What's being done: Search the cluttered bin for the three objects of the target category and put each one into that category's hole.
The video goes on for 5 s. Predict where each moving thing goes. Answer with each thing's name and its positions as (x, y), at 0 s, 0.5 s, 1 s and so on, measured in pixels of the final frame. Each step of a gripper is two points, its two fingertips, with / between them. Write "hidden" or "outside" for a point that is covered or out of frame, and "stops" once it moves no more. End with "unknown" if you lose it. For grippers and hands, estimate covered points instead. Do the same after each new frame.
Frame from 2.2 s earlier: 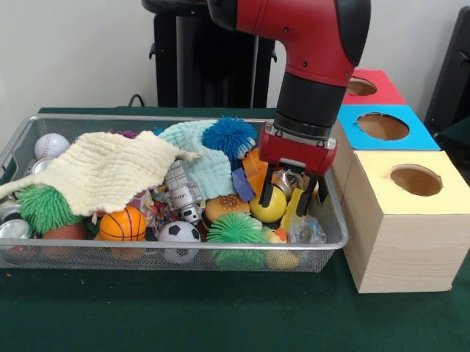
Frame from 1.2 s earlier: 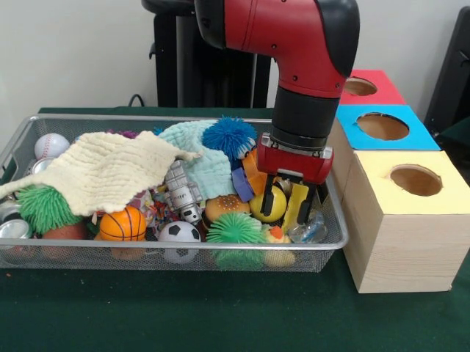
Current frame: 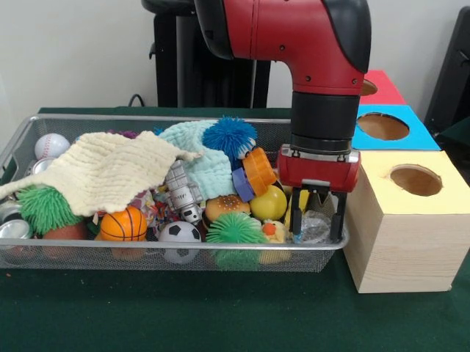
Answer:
crumpled clear plastic with blue label: (311, 230) (311, 230) (302, 229) (299, 233) (298, 251) (298, 251) (301, 250) (301, 249) (301, 248) (308, 246) (303, 231)
gripper: (328, 238)/(298, 234) (329, 239)/(298, 234) (319, 223)/(291, 216) (315, 221)/(288, 214) (315, 246)/(288, 239) (317, 246)/(289, 239) (321, 240)/(292, 233) (321, 241)/(291, 234) (302, 248)/(272, 240) (294, 243)/(265, 235) (316, 241)/(288, 234)

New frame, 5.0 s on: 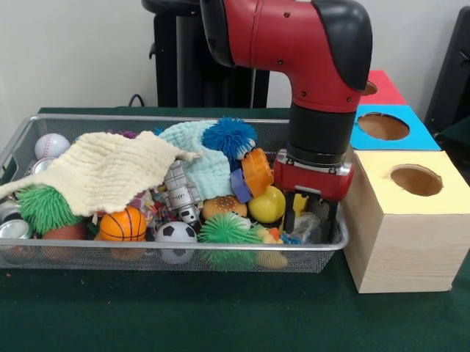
crumpled clear plastic with blue label: (303, 231) (303, 231) (302, 228) (299, 222) (303, 210) (325, 188) (340, 164) (348, 139) (364, 119) (383, 114) (393, 118)
gripper: (316, 241)/(288, 234) (320, 244)/(292, 238) (317, 233)/(298, 229) (309, 214)/(307, 213) (307, 202)/(304, 201) (339, 175)/(336, 174) (350, 145)/(347, 144) (356, 117)/(353, 116) (369, 96)/(367, 96) (384, 92)/(384, 92) (396, 99)/(396, 99)

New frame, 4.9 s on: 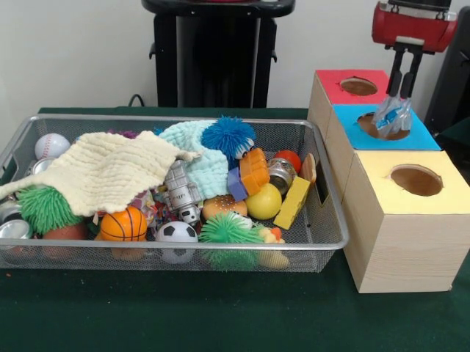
gripper: (396, 96)/(396, 96) (398, 104)/(398, 104) (398, 106)/(398, 106) (400, 104)/(399, 104) (397, 112)/(368, 106) (375, 105)/(347, 98) (345, 97)/(318, 88) (292, 106)/(265, 95) (253, 124)/(227, 112) (236, 134)/(210, 122) (209, 144)/(183, 131)

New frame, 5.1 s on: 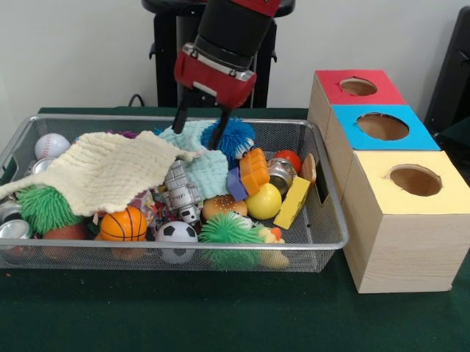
cream cloth: (107, 170) (107, 170) (107, 171) (107, 173) (111, 173) (130, 173) (166, 170) (192, 173) (211, 180) (249, 188) (262, 190)
light blue cloth: (184, 158) (184, 158) (184, 158) (184, 158) (184, 158) (184, 158) (178, 155) stops
gripper: (201, 145)/(175, 132) (161, 149)/(138, 135) (153, 175)/(129, 162) (155, 192)/(132, 181) (144, 188)/(144, 188) (171, 173)/(171, 173) (221, 140)/(221, 140) (240, 159)/(240, 159) (275, 174)/(275, 174) (324, 172)/(324, 172) (338, 171)/(338, 171)

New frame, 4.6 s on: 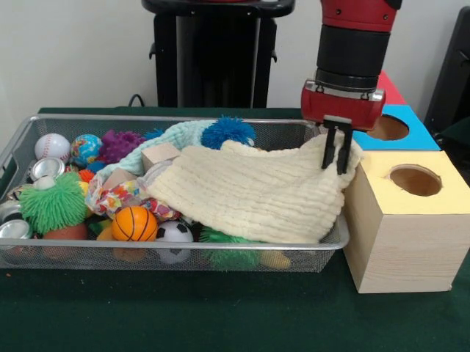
cream cloth: (257, 189) (263, 191) (251, 193) (236, 192) stops
gripper: (329, 171)/(329, 171) (336, 171)/(336, 171) (299, 174)/(299, 174) (271, 182)/(261, 178) (273, 187)/(247, 177) (274, 166)/(247, 157) (267, 126)/(239, 117) (241, 131)/(213, 121) (196, 140)/(172, 128) (164, 145)/(140, 131) (137, 152)/(115, 137)

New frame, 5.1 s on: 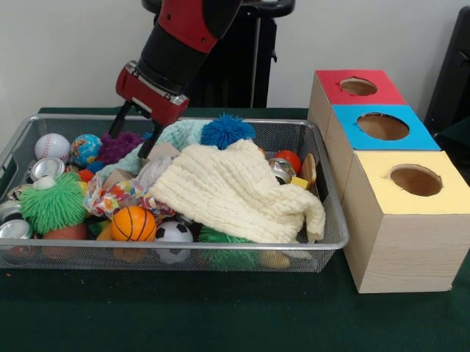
cream cloth: (235, 194) (235, 194) (235, 194) (235, 194) (236, 194) (240, 193) (245, 193) stops
light blue cloth: (175, 154) (175, 154) (173, 155) (172, 155) (174, 156) (184, 159) (197, 163) (203, 161) (203, 155) (202, 142) (196, 147)
purple spiky ball: (121, 147) (121, 147) (118, 148) (115, 153) (115, 157) (129, 158) (151, 158) (156, 157) (162, 151) (137, 146) (126, 155)
gripper: (134, 152)/(113, 138) (133, 159)/(112, 145) (117, 170)/(97, 156) (114, 186)/(95, 174) (117, 188)/(117, 188) (143, 187)/(143, 187) (177, 183)/(177, 183) (185, 177)/(185, 177) (193, 171)/(193, 171) (206, 120)/(206, 120) (197, 134)/(197, 134)

